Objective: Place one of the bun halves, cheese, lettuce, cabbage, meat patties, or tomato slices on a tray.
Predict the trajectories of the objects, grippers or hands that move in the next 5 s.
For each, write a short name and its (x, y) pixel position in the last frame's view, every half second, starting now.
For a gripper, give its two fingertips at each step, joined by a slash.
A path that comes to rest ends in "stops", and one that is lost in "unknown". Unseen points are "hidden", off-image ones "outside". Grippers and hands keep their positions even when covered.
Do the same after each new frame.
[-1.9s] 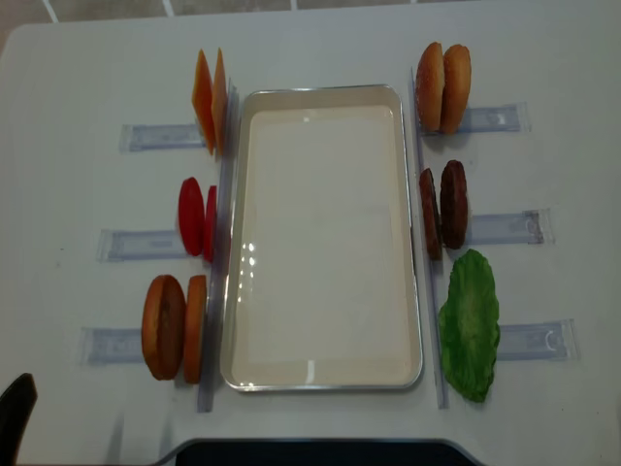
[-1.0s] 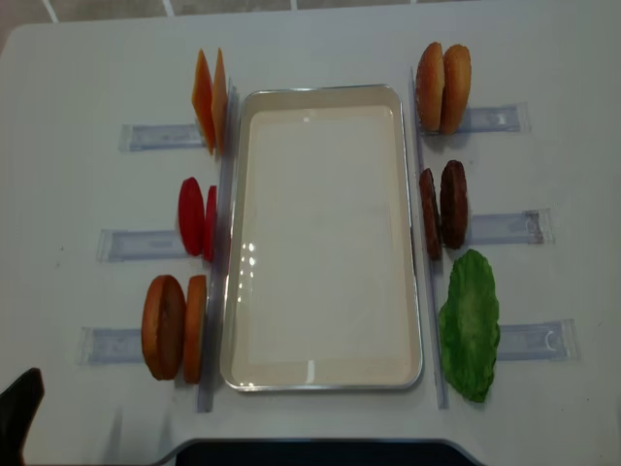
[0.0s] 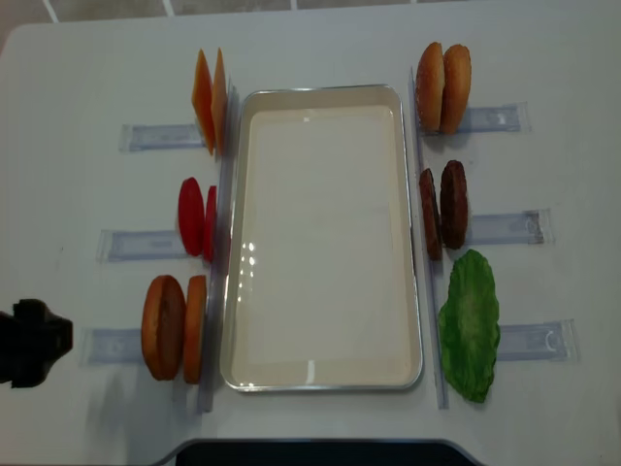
black robot gripper: (66, 335)/(19, 330) (80, 293)/(29, 293) (87, 286)/(35, 288) (91, 286)/(38, 288) (94, 290)/(41, 293) (96, 293)/(43, 297) (96, 293)/(43, 296) (97, 290)/(43, 294) (98, 285)/(46, 289) (106, 279)/(54, 284) (143, 280)/(92, 285)

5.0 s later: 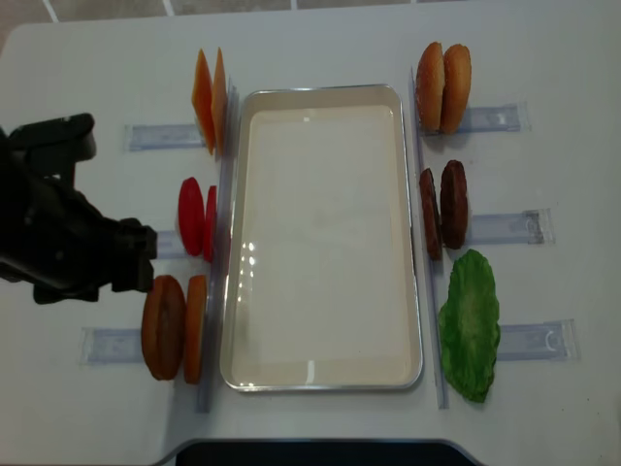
bun half with pale cut face: (195, 329) (195, 329) (195, 329) (195, 329) (195, 329) (195, 329) (189, 329) (217, 308) (245, 287) (275, 280) (311, 278)
black robot gripper: (146, 281)/(95, 285) (198, 293)/(151, 295) (209, 298)/(162, 299) (220, 302)/(172, 303) (222, 304)/(175, 305) (218, 312)/(178, 313) (202, 314)/(181, 314) (223, 295)/(205, 297) (244, 276)/(228, 279) (270, 271)/(254, 276) (304, 270)/(289, 277)

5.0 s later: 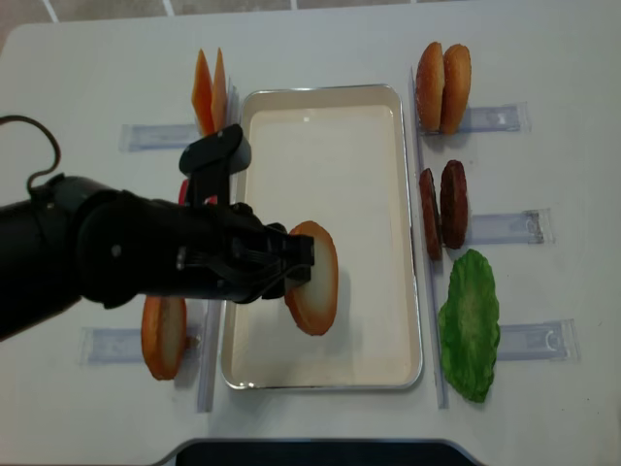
bun half with pale cut face: (311, 278) (326, 274) (337, 279) (342, 284) (331, 294) (326, 300) stops
black robot gripper: (304, 270)/(289, 277) (319, 265)/(306, 272) (331, 269)/(318, 277) (334, 275)/(321, 282) (314, 280)/(301, 288) (281, 264)/(258, 270) (242, 228)/(210, 230) (149, 208)/(108, 207) (66, 221)/(21, 222) (39, 302)/(8, 303) (26, 371)/(0, 373)

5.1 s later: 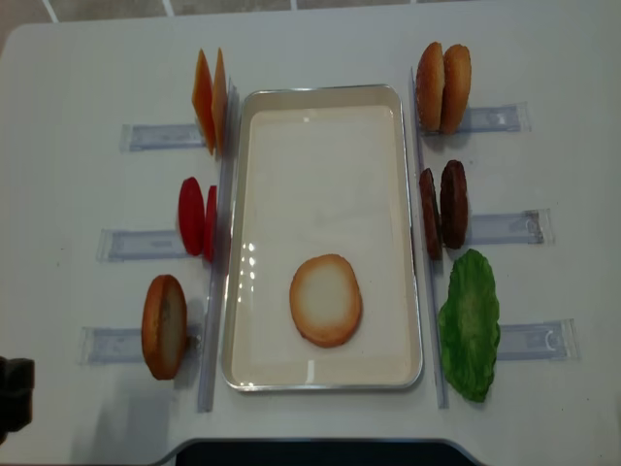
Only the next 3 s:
black robot gripper: (27, 383)/(0, 386) (33, 371)/(0, 378) (22, 362)/(0, 371) (7, 365)/(0, 374) (2, 374)/(0, 379) outside outside

